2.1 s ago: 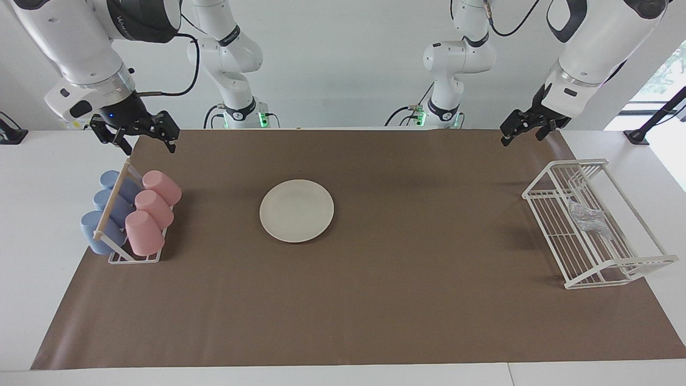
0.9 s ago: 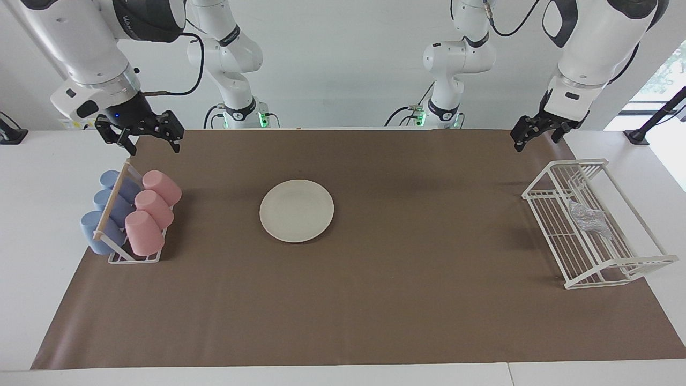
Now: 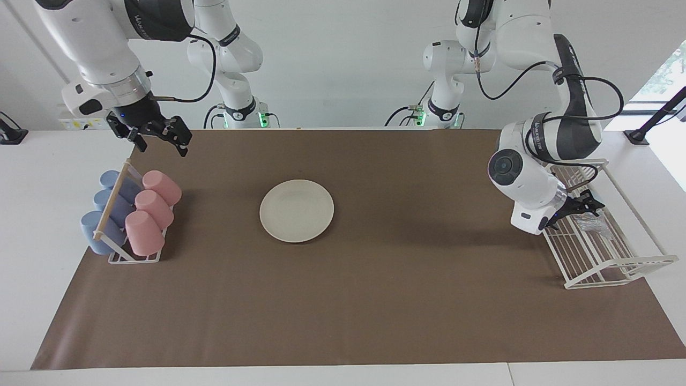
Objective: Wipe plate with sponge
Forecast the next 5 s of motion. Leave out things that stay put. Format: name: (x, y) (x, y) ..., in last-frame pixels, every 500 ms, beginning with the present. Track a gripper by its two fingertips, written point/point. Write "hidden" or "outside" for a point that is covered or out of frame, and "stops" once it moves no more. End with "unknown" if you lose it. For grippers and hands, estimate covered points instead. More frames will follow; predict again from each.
silver mesh sponge: (588, 218) (588, 218) (592, 222) (590, 221) (548, 214) (498, 197) (453, 179) (424, 167) (396, 160) (388, 157) (384, 157)
robot's left gripper: (558, 226)/(595, 213) (563, 229)/(597, 216) (583, 224)/(592, 221) (587, 223)/(589, 222) (551, 207)/(553, 206) (498, 201)/(499, 200) (457, 181)/(457, 180) (430, 163)/(430, 163) (399, 158)/(399, 159) (394, 158)/(394, 159) (390, 156)/(390, 157)
robot's right gripper: (146, 149)/(184, 154) (175, 150)/(208, 161) (189, 151)/(219, 164) (192, 151)/(222, 165) (211, 148)/(233, 166) (254, 143)/(268, 164) (296, 154)/(302, 175) (335, 166)/(341, 185) (361, 151)/(366, 173) (367, 142)/(374, 165) (376, 141)/(383, 163)

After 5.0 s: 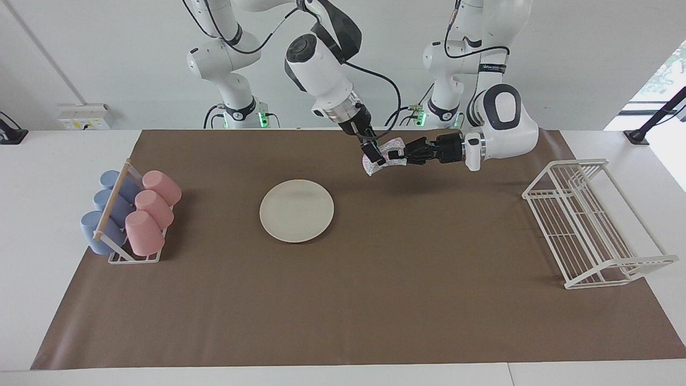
silver mesh sponge: (384, 157) (384, 157) (384, 156) (378, 159) (339, 187) (312, 201) (306, 206) (296, 211) (301, 211) (310, 206) (286, 215)
robot's left gripper: (390, 156)/(390, 157) (390, 156)/(390, 157) (389, 156)/(389, 156) (390, 153)/(390, 159) (394, 149)/(395, 162) (395, 154)/(401, 166) (403, 160)/(417, 171) (417, 163)/(432, 174) (420, 164)/(437, 172) stops
robot's right gripper: (375, 141)/(383, 163) (374, 144)/(381, 165) (379, 156)/(381, 160) (377, 159)/(378, 161) (332, 188)/(333, 190) (308, 201)/(308, 203) (306, 206)/(307, 208) (289, 212)/(290, 214) (296, 210)/(297, 212) (307, 206)/(308, 208) (280, 216)/(281, 217)

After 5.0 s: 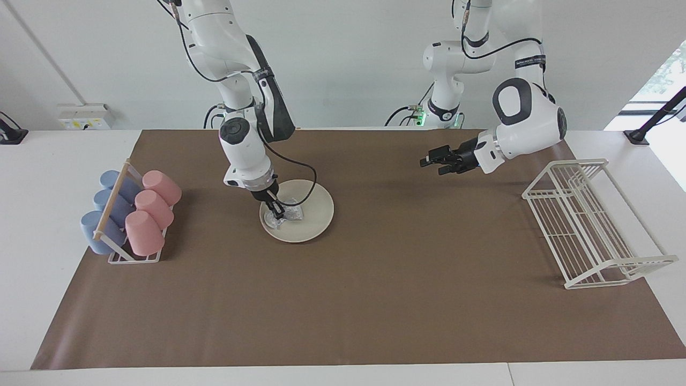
silver mesh sponge: (284, 216) (291, 213) (312, 205) (318, 204) (341, 179) (356, 162) (359, 159) (359, 159) (359, 159) (358, 160) (365, 164)
robot's left gripper: (422, 164)/(438, 172) (422, 164)/(438, 172) (422, 164)/(438, 172) (421, 164)/(438, 172) (416, 163)/(429, 172) (407, 153)/(411, 166) (378, 148)/(383, 163) (371, 150)/(377, 163) (368, 157)/(368, 158) (368, 157)/(368, 158) (372, 160)/(372, 161)
robot's right gripper: (279, 216)/(280, 218) (287, 213)/(288, 215) (309, 207)/(310, 208) (313, 205)/(313, 207) (332, 184)/(333, 186) (355, 159)/(356, 161) (354, 160)/(355, 162) (354, 160)/(355, 162) (354, 160)/(355, 162) (351, 157)/(354, 166) (316, 152)/(335, 171)

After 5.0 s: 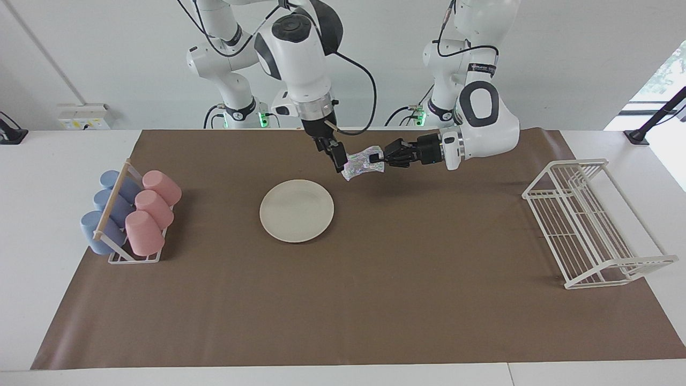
silver mesh sponge: (363, 163) (385, 176) (408, 188) (450, 197) (483, 182) (533, 177) (577, 180) (601, 203) (593, 212) stops
robot's left gripper: (371, 160)/(372, 161) (385, 173)/(386, 174) (412, 184)/(413, 184) (450, 190)/(451, 190) (482, 175)/(484, 174) (527, 165)/(529, 164) (568, 179)/(570, 178) (596, 204)/(597, 203) (585, 210)/(587, 209) (581, 212)/(583, 211) (573, 218)/(590, 206)
robot's right gripper: (322, 151)/(339, 171) (255, 149)/(283, 160) (204, 148)/(238, 150) (176, 152)/(213, 151) (173, 155)/(211, 153) (167, 154)/(205, 152) (161, 154)/(199, 152) (163, 154)/(200, 152) (157, 153)/(194, 153) stops

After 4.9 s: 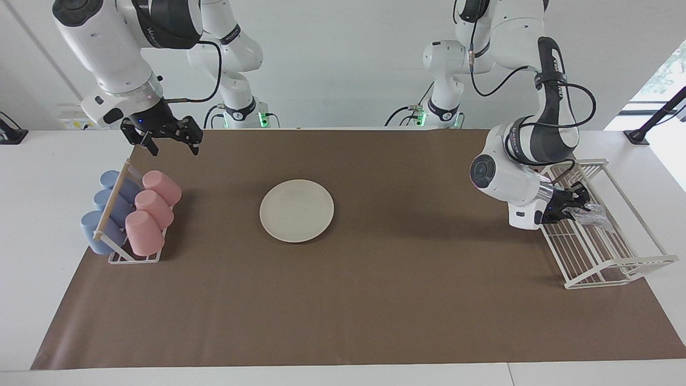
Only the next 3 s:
robot's left gripper: (576, 217)/(588, 209) (564, 222)/(594, 201) (555, 222)/(585, 200) (547, 207)/(580, 187) (535, 158)/(565, 145) (515, 140)/(546, 134) (509, 143)/(541, 137)

